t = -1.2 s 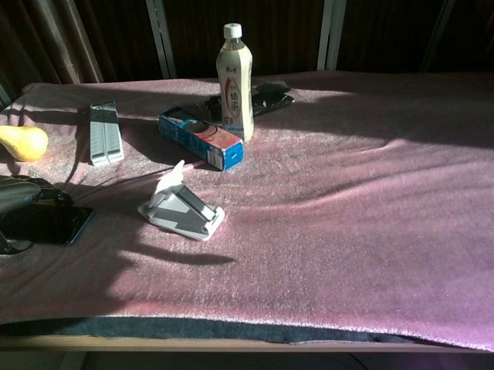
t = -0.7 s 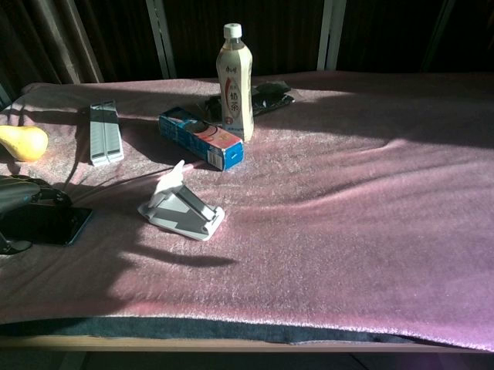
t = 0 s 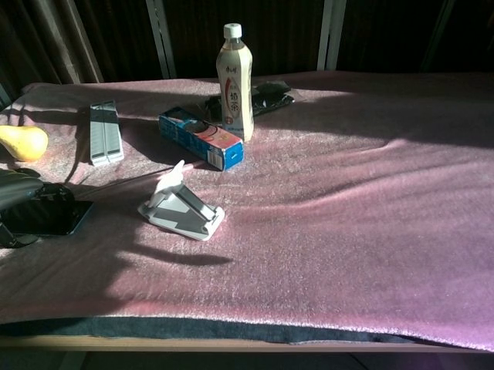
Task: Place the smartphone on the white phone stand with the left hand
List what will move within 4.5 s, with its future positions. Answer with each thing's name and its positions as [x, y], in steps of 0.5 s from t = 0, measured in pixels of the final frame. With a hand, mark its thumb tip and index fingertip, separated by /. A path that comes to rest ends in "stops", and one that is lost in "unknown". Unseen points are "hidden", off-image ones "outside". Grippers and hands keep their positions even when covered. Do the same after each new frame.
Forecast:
blue smartphone: [41, 217] [54, 178] [88, 147] [128, 144] [148, 147] [162, 153] [167, 161] [169, 167] stops
black five-fingered robot hand: [37, 238]/[73, 203] [48, 203]/[81, 166] [77, 171]/[109, 129] [117, 162]/[155, 123] [137, 162]/[172, 126] [154, 166]/[184, 131] [159, 174]/[188, 139] [161, 180]/[190, 145] outside outside

